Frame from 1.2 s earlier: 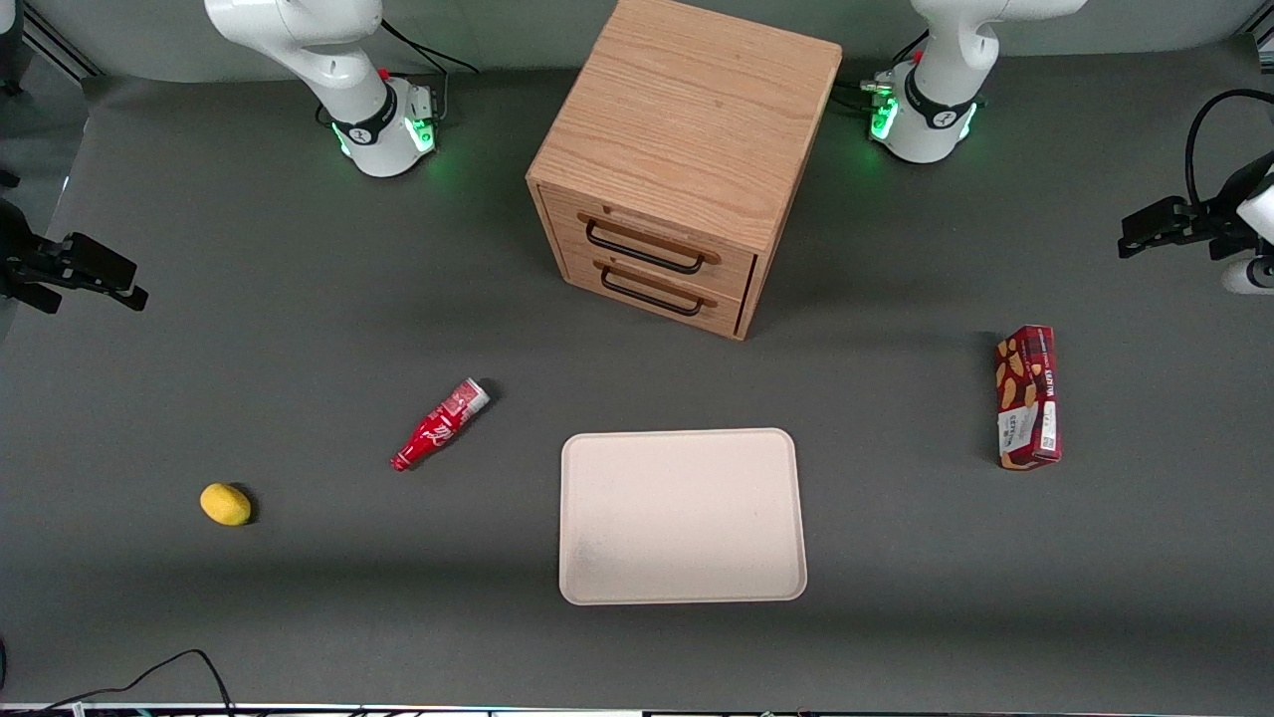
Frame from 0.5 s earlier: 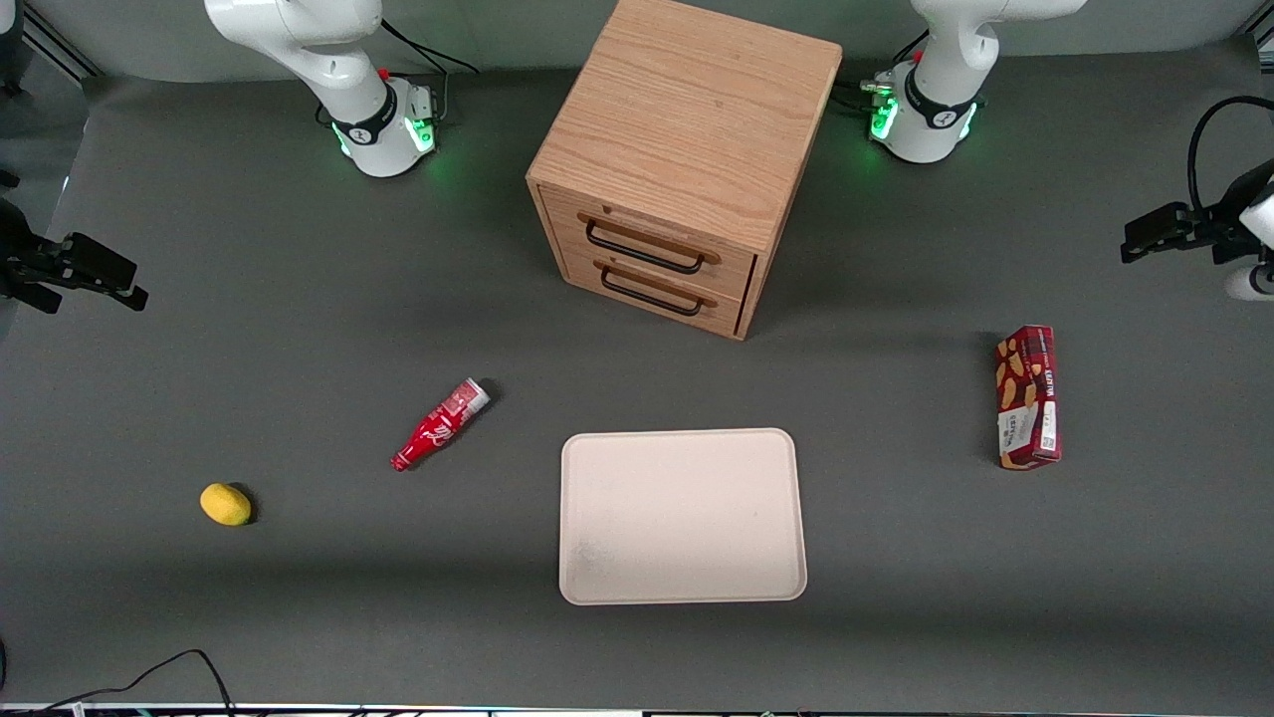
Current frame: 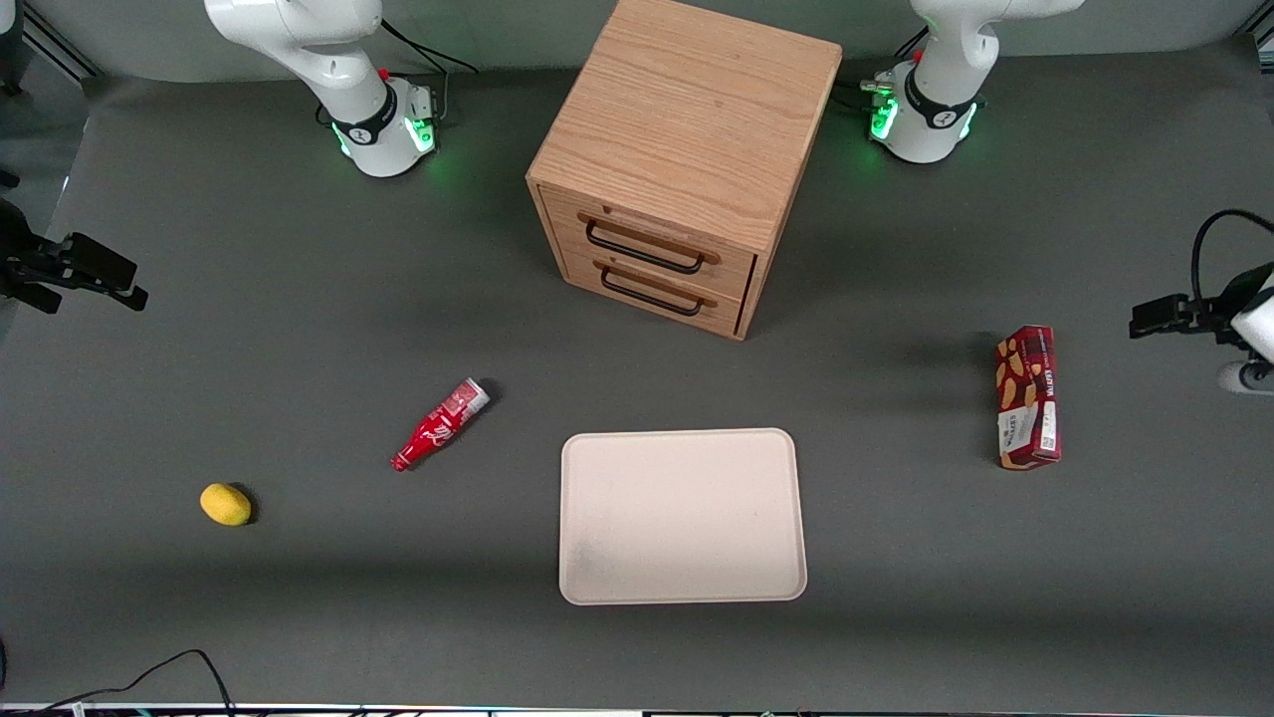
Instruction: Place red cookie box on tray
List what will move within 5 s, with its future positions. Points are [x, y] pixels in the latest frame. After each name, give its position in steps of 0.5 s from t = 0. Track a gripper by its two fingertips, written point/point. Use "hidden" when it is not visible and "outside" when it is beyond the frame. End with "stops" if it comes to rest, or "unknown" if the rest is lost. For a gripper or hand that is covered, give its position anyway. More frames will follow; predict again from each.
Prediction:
red cookie box: [1027, 396] [1027, 396] [1027, 396] [1027, 396] [1030, 398] [1073, 373] [1135, 336] [1135, 306] [1007, 352] [851, 417] [774, 463]
gripper: [1135, 330]/[1215, 335] [1088, 382]/[1159, 390] [1036, 403]/[1097, 410] [1019, 411]/[1077, 420] [1028, 415]/[1053, 419] [1054, 408]/[1061, 409] [1145, 353]/[1152, 354] [1166, 319]/[1173, 320] [974, 365]/[980, 365] [811, 444]/[817, 443] [766, 484]/[771, 484]

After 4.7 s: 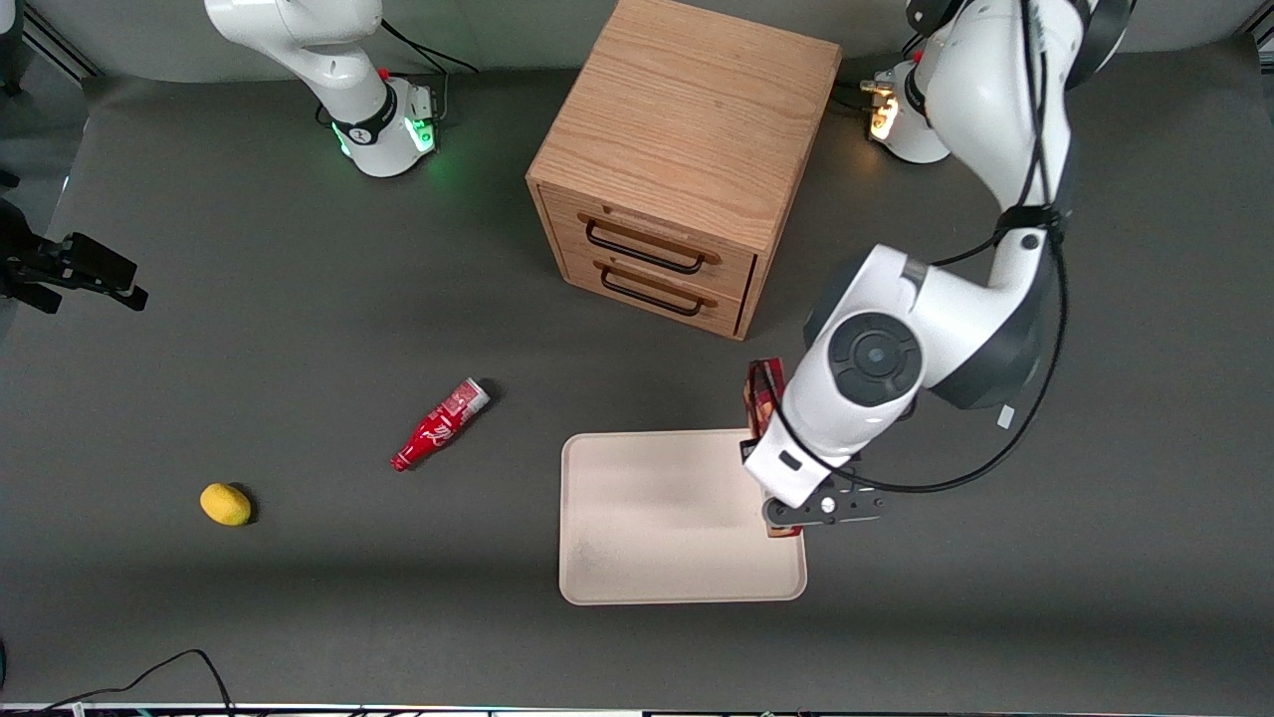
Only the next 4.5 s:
red cookie box: [776, 448] [771, 477] [768, 499] stops
gripper: [780, 466]/[786, 466] [765, 498]/[770, 498] [773, 516]/[778, 515] [771, 524]/[777, 523] [753, 529]/[791, 526] [754, 521]/[814, 514] [843, 474]/[917, 468] [991, 385]/[1072, 386] [1164, 293]/[1255, 296] [1142, 279]/[1231, 280]

